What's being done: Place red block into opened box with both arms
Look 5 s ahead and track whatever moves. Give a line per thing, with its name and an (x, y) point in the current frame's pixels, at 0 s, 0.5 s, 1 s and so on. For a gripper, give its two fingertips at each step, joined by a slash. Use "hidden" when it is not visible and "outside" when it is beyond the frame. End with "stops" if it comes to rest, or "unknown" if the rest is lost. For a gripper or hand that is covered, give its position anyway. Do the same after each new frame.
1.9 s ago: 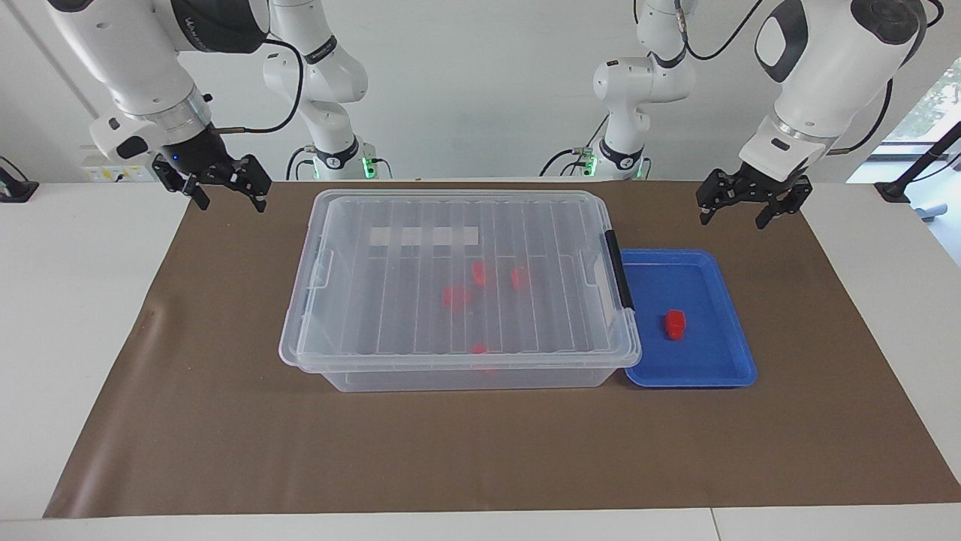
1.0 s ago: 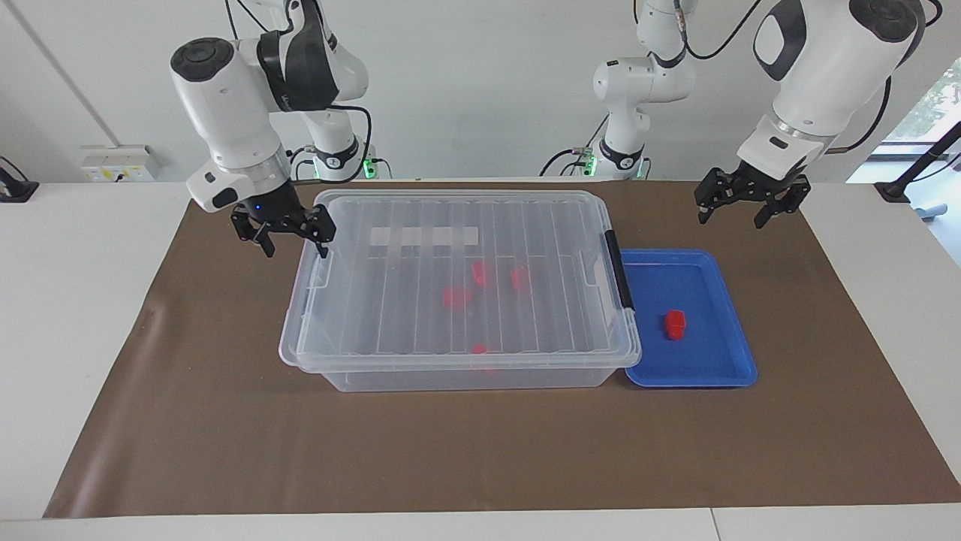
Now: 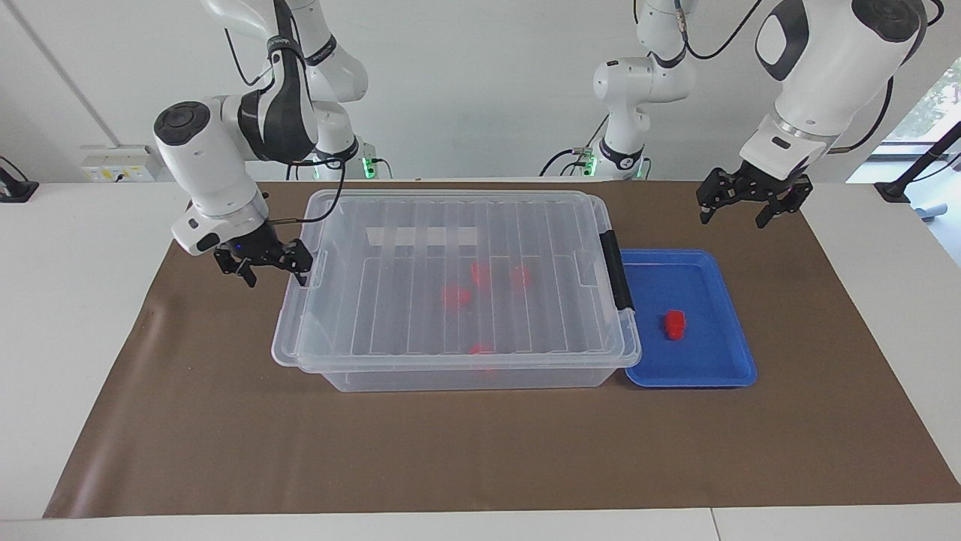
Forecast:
clear plastic lid: (452, 278) (415, 278) (382, 278) (357, 278) (342, 278) stops
red block: (674, 325) (674, 325) (674, 325) (674, 325) (674, 325) (674, 325) (674, 325) (674, 325) (674, 325) (677, 320) (687, 294)
robot's left gripper: (710, 218)/(762, 221) (710, 218)/(762, 221) (710, 218)/(762, 221) (710, 218)/(762, 221) (710, 225)/(762, 228) (687, 268)/(735, 271) (664, 308)/(708, 314) (655, 314)/(696, 320) (659, 316)/(699, 322) (670, 322)/(686, 324) (686, 289)/(703, 291)
robot's right gripper: (255, 284)/(301, 283) (220, 285)/(267, 281) (188, 283)/(237, 278) (153, 280)/(204, 273) (139, 278)/(190, 272) (133, 277)/(185, 270) (133, 267)/(187, 258) (218, 220)/(274, 214) (254, 213)/(308, 210) stops

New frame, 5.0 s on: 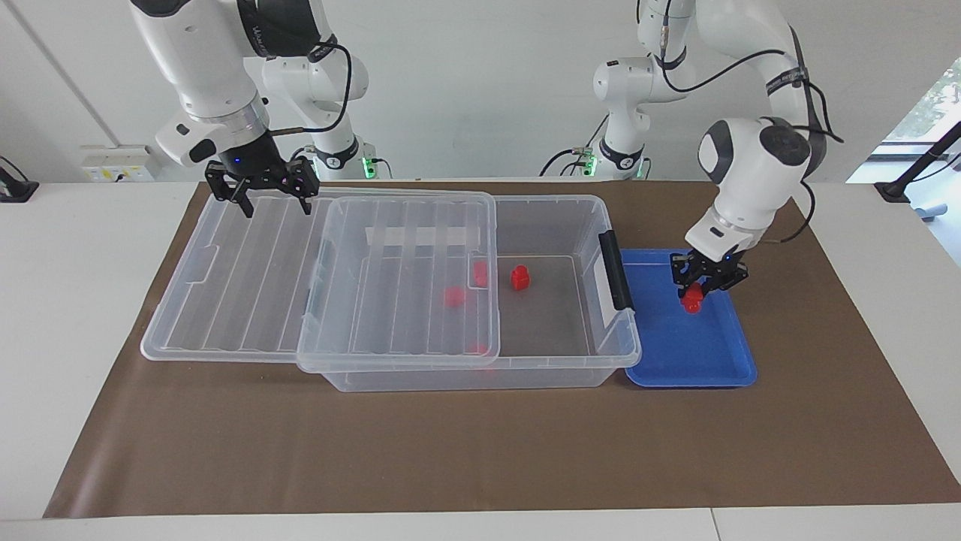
clear plastic lid: (336, 278) (336, 278) (336, 278) (336, 278) (336, 278) (336, 278) (336, 278) (346, 278) (384, 279) (423, 280) (449, 279)
red block: (692, 298) (641, 262) (586, 288) (553, 324) (549, 337) stops
robot's left gripper: (685, 295)/(702, 297) (632, 259)/(650, 259) (559, 293)/(575, 291) (545, 324)/(560, 321) (539, 337)/(562, 332) (548, 309)/(589, 300) (602, 267)/(648, 262) (670, 263)/(717, 263) (711, 234)/(762, 237) (715, 207)/(768, 210) (712, 206)/(764, 210)
robot's right gripper: (252, 213)/(306, 210) (252, 213)/(306, 211) (250, 213)/(303, 211) (249, 213)/(303, 211) (228, 222)/(269, 220) (203, 238)/(204, 238) (139, 265)/(140, 265) (166, 284)/(166, 284) (215, 292)/(215, 292) (260, 293)/(260, 293) (281, 291)/(282, 291)

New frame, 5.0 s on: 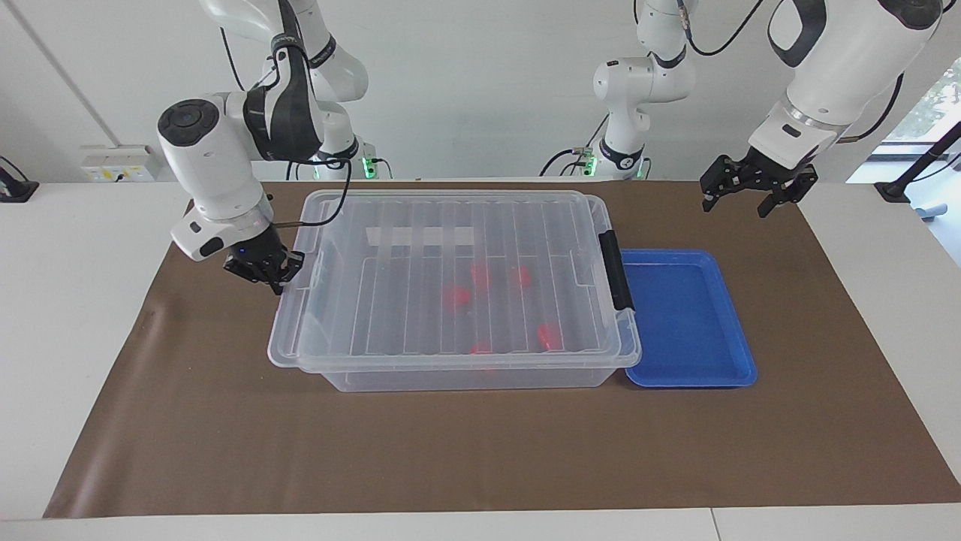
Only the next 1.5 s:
robot's right gripper: (280, 291)/(280, 291) (295, 290)/(296, 290) (286, 274)/(287, 274) (255, 225)/(295, 225)

